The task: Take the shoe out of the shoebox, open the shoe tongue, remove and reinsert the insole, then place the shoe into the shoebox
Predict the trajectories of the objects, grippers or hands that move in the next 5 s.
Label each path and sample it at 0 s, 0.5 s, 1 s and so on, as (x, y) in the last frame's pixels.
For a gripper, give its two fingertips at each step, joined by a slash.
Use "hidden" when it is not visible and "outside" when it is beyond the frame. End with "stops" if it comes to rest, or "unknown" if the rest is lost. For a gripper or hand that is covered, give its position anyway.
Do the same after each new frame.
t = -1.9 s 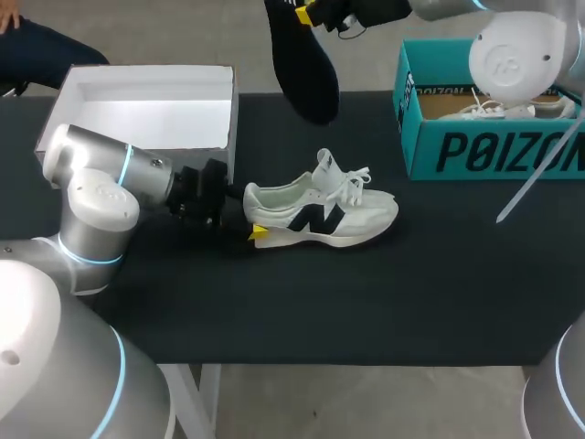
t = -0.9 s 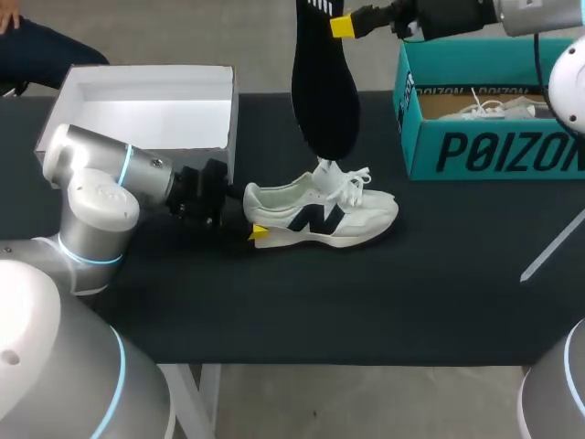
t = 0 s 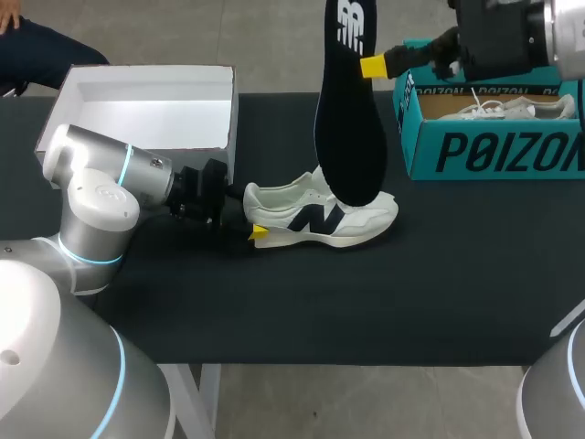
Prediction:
black and blue insole: (351, 100) (355, 99) (358, 99) (361, 99) (358, 98) (355, 97) (363, 95) (374, 92) (379, 93) stops
left gripper: (268, 231)/(261, 195) (266, 229)/(261, 193) (263, 226)/(261, 190) (262, 222)/(262, 187) (266, 214)/(266, 182) (269, 206)/(271, 178) (267, 202)/(269, 175) (259, 201)/(261, 173) (252, 202)/(255, 174) stops
right gripper: (361, 68)/(363, 66) (365, 68)/(367, 66) (369, 68)/(371, 66) (371, 68)/(373, 66) (368, 68)/(370, 66) (365, 68)/(367, 66) (374, 65)/(376, 63) (385, 60)/(387, 58) (391, 61)/(393, 59) (393, 63)/(395, 61) (395, 64)/(397, 62)

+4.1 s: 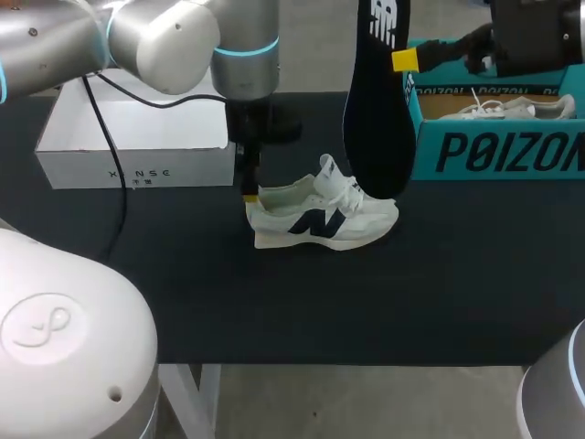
left gripper: (250, 202)/(254, 174) (250, 202)/(254, 174) (250, 202)/(254, 174) (250, 202)/(254, 174) (251, 202)/(254, 174) (251, 202)/(255, 174) (266, 200)/(268, 173) (281, 200)/(282, 173) (300, 201)/(300, 174) (307, 201)/(307, 178) (308, 198)/(307, 184)

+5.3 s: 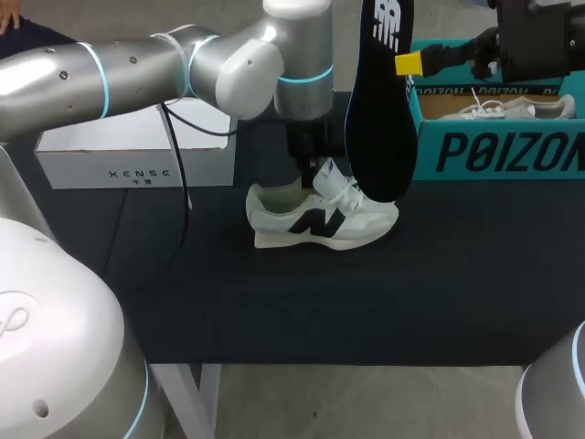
white sneaker with black logo: (321, 212) (320, 209) (320, 209) (317, 192) (314, 185) (315, 187) (314, 187) (322, 193) (327, 196) (330, 199) (331, 202)
left gripper: (308, 195)/(308, 188) (307, 191)/(308, 187) (306, 192)/(307, 187) (306, 168)/(311, 165) (321, 158)/(326, 156) (322, 162)/(327, 160) (322, 164)/(327, 165) (330, 171)/(335, 174) (334, 176)/(340, 180) (331, 174)/(346, 186) (321, 167)/(355, 186)

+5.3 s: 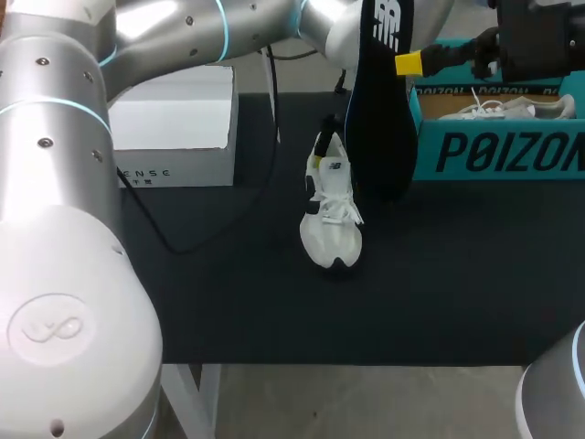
left gripper: (315, 168)/(358, 179) (318, 155)/(363, 162) (310, 149)/(358, 143) (300, 144)/(346, 128) (288, 138)/(332, 114) (277, 133)/(317, 100) (279, 129)/(316, 92) (285, 127)/(319, 87) (289, 123)/(320, 81) (284, 114)/(313, 76) (279, 116)/(298, 75)

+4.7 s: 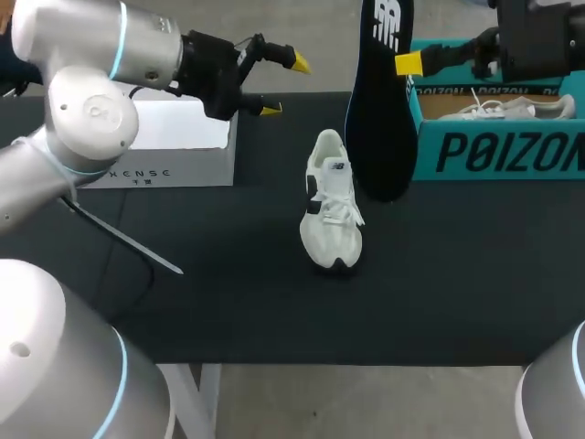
black and blue insole: (382, 97) (382, 97) (382, 97) (382, 97) (382, 97) (380, 88) (374, 73) (364, 64) (355, 53) (352, 53) (339, 66)
left gripper: (282, 111)/(311, 74) (277, 120)/(289, 76) (272, 129)/(267, 78) (276, 130)/(269, 77) (281, 129)/(274, 76) stops
right gripper: (396, 65)/(398, 63) (396, 65)/(398, 63) (396, 65)/(398, 63) (396, 65)/(398, 63) (396, 65)/(398, 63) (394, 58)/(396, 56) (389, 48)/(391, 45) (379, 45)/(381, 41) (369, 44)/(370, 39) (365, 46)/(366, 40) (353, 59)/(354, 57)

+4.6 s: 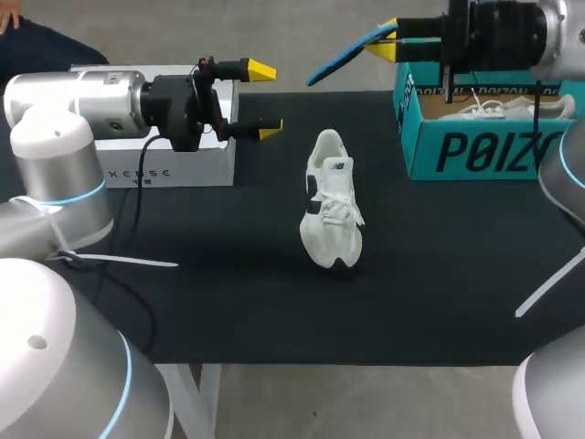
black and blue insole: (351, 53) (337, 69) (322, 85) (314, 105) (307, 124) (289, 128) (282, 129) (288, 130) (294, 128) (297, 125) (300, 118)
left gripper: (282, 128)/(276, 75) (282, 128)/(276, 75) (282, 128)/(276, 75) (282, 128)/(276, 75) (282, 128)/(276, 75) (282, 128)/(276, 75) (283, 128)/(276, 74) (283, 124)/(279, 80) (285, 115)/(285, 95) (289, 109)/(290, 103) (293, 107)/(294, 101)
right gripper: (365, 47)/(366, 40) (351, 62)/(352, 61) (337, 78)/(337, 81) (329, 101)/(329, 107) (321, 126)/(320, 131) (301, 133)/(301, 138) (294, 132)/(294, 138) (299, 134)/(298, 139) (304, 133)/(303, 139) (312, 124)/(307, 139) (329, 104)/(313, 144)

